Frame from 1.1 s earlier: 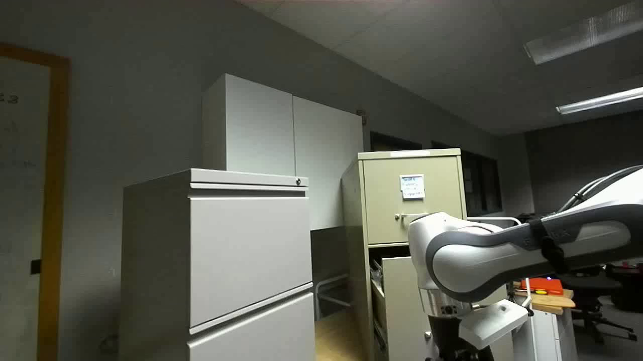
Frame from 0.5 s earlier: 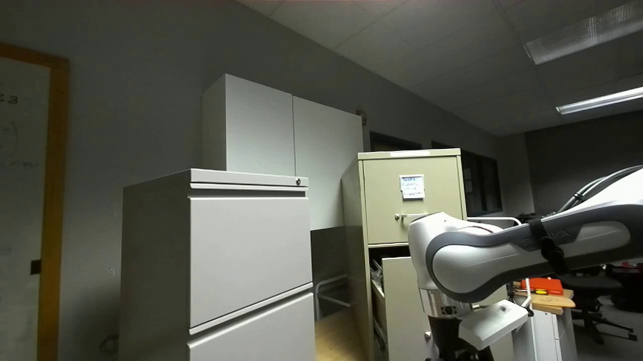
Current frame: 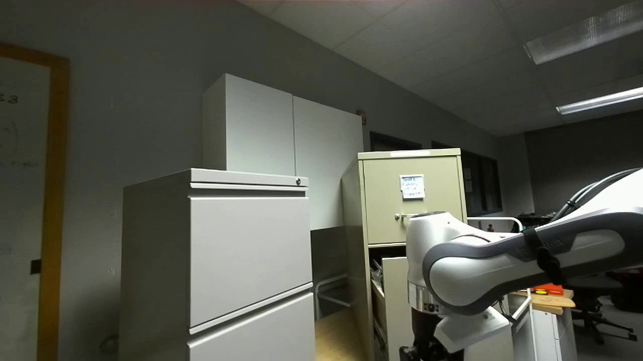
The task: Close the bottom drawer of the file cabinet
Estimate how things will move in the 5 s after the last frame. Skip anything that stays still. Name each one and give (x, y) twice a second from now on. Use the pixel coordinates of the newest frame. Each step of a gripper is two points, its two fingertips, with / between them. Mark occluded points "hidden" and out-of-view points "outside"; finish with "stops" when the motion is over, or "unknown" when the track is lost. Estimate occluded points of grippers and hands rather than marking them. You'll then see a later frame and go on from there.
beige file cabinet drawer: (440, 311) (440, 311) (440, 310) (436, 307) (431, 301) (426, 295) stops
gripper: outside (399, 346)/(392, 346) (403, 316)/(401, 316) (400, 311)/(399, 310) (402, 305)/(401, 305) (405, 327)/(405, 326) (396, 359)/(395, 358) (368, 336)/(367, 335) (371, 313)/(370, 313) (391, 306)/(390, 305) (389, 312)/(388, 312)

